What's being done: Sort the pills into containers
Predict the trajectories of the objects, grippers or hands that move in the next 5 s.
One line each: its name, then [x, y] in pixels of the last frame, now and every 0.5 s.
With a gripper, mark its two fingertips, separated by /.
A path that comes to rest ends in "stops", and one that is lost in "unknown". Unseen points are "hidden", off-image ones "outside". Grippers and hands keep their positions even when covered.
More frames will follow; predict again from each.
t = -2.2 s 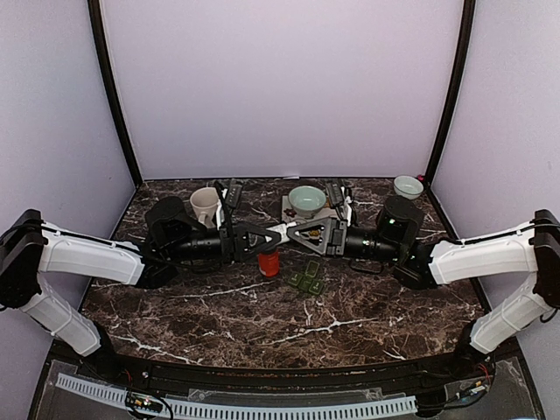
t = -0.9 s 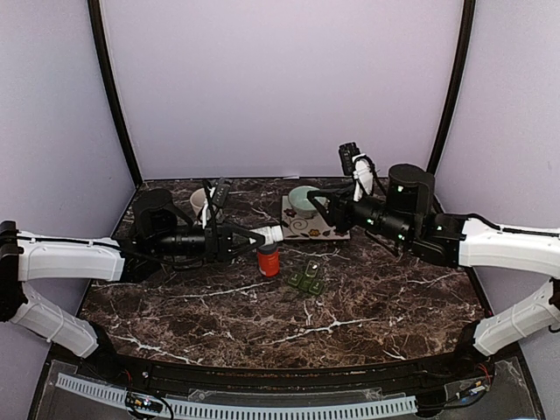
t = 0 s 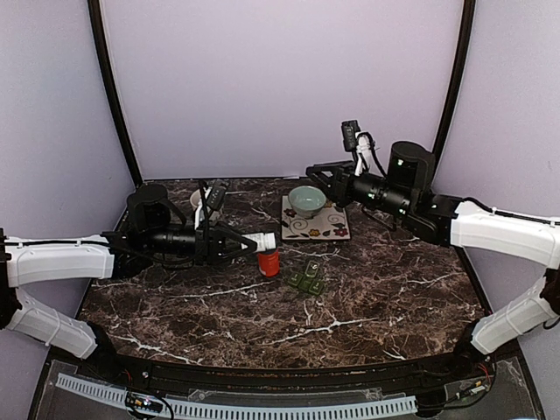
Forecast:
white pill bottle: [255, 242] [260, 243] [264, 242] [265, 243] [265, 243] [264, 244] [257, 234] [238, 228] [230, 233] [233, 236] [235, 233]
white bottle cap: [270, 241] [277, 243] [281, 242] [282, 243] [283, 243] [281, 244] [274, 234] [258, 228] [248, 236] [250, 238] [253, 234]
robot's left gripper: [255, 242]/[255, 247] [261, 244]/[260, 248] [266, 242]/[265, 246] [268, 243]/[266, 247] [269, 244]/[267, 247] [268, 245]/[266, 248] [263, 237]/[258, 237] [244, 233]/[235, 231] [236, 237]/[225, 235] [233, 239]/[222, 240] [242, 236]/[236, 240]
robot's right gripper: [307, 171]/[313, 169] [301, 217]/[307, 216] [290, 233]/[295, 235] [283, 243]/[289, 245] [281, 244]/[285, 246] [280, 245]/[282, 246] [272, 239]/[275, 236] [251, 236]/[256, 225] [242, 242]/[248, 227] [245, 266]/[259, 235] [264, 264]/[282, 236]

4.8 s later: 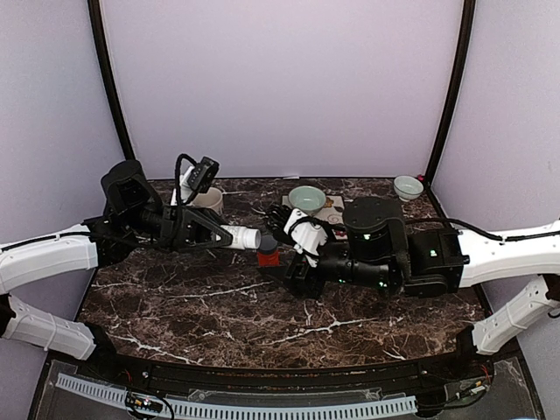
white pill bottle: [235, 237] [235, 227] [236, 227] [239, 228] [240, 227] [241, 224] [242, 220] [243, 218] [242, 219] [240, 221] [237, 224]
white bottle cap: [254, 239] [253, 226] [254, 226] [256, 227] [257, 225] [259, 223] [260, 219] [261, 217] [260, 217] [258, 219] [255, 221]
robot's left gripper: [239, 238]/[230, 240] [239, 226]/[235, 233] [240, 226]/[238, 235] [243, 227]/[240, 236] [242, 224]/[240, 234] [249, 226]/[243, 231] [252, 224]/[242, 222] [249, 222]/[238, 220] [247, 218]/[238, 218] [243, 218]/[238, 223] [241, 221]/[237, 228]
robot's right gripper: [258, 269]/[274, 237] [278, 223]/[294, 219] [261, 226]/[273, 234] [251, 219]/[261, 230] [250, 221]/[254, 225] [256, 226]/[259, 221] [255, 223]/[259, 214] [250, 226]/[257, 209] [253, 238]/[266, 211] [273, 206]/[286, 203] [260, 211]/[270, 221]

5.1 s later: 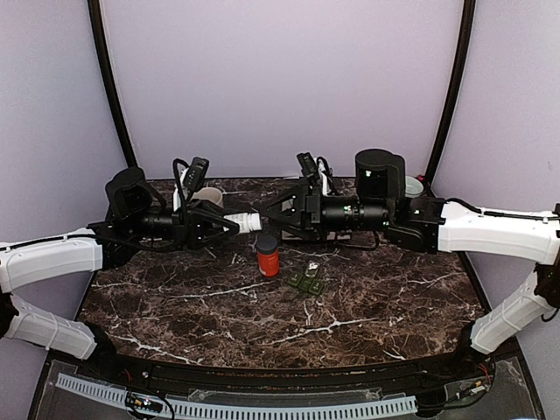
white pill bottle: [237, 224] [238, 225] [238, 224] [238, 223] [238, 222] [237, 218] [235, 210] [235, 208] [236, 207] stops
white bottle cap: [255, 221] [255, 223] [255, 222] [256, 221] [256, 221] [256, 217] [253, 209] [254, 207] [256, 206] stops
robot's left gripper: [241, 222]/[237, 228] [241, 224]/[238, 230] [241, 222]/[238, 228] [242, 222]/[239, 229] [242, 222]/[239, 228] [244, 218]/[238, 221] [239, 212]/[232, 212] [240, 210]/[232, 210] [241, 209]/[232, 210] [242, 202]/[236, 207] [246, 204]/[241, 210]
robot's right gripper: [260, 210]/[269, 221] [256, 206]/[264, 218] [254, 210]/[262, 221] [253, 215]/[259, 224] [252, 219]/[256, 224] [254, 221]/[257, 215] [247, 214]/[252, 203] [247, 212]/[252, 200] [246, 232]/[257, 206] [262, 229]/[275, 214] [275, 201]/[283, 211]

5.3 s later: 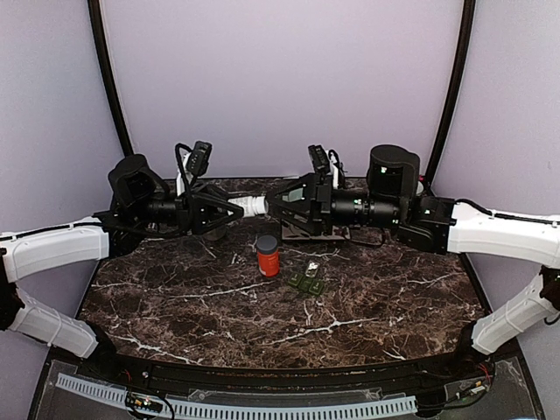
white pill bottle: [242, 207] [242, 209] [242, 209] [242, 207] [243, 205] [243, 205] [242, 204] [244, 212] [254, 233] [267, 251] [275, 261]
white bottle cap: [261, 206] [261, 208] [261, 208] [261, 205] [263, 204] [266, 204] [270, 205] [290, 202] [320, 200] [343, 207] [352, 211]
robot's left gripper: [246, 206]/[242, 213] [247, 208]/[243, 215] [247, 209]/[243, 215] [246, 206]/[243, 213] [249, 205]/[243, 209] [247, 206]/[240, 208] [246, 205]/[238, 208] [246, 210]/[239, 213] [254, 232]/[250, 235] [266, 251]/[265, 253] [277, 263]/[278, 264]
robot's right gripper: [267, 197]/[275, 211] [261, 194]/[268, 209] [257, 200]/[263, 211] [257, 202]/[261, 207] [261, 207]/[264, 204] [262, 209]/[265, 201] [267, 208]/[270, 200] [280, 211]/[284, 204] [314, 203]/[320, 198] [338, 207]/[345, 203] [348, 214]/[355, 211]

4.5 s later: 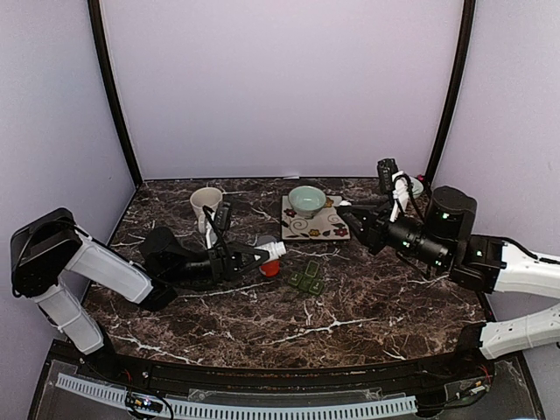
white pill bottle: [268, 252] [275, 262] [282, 268] [286, 271] [290, 274] [292, 277] [293, 278] [293, 280] [294, 281] stops
white bottle cap: [345, 207] [353, 211] [359, 213] [362, 213] stops
robot's left gripper: [269, 253]/[268, 255] [278, 263]/[279, 265] [280, 275]/[284, 275] [284, 277]/[288, 278] [289, 276]/[293, 276] [290, 279]/[295, 279] [291, 280]/[296, 280] [292, 281]/[298, 280] [293, 282]/[299, 281] stops
robot's right gripper: [340, 208]/[347, 204] [349, 214]/[356, 211] [354, 216]/[361, 213] [358, 216]/[366, 213] stops

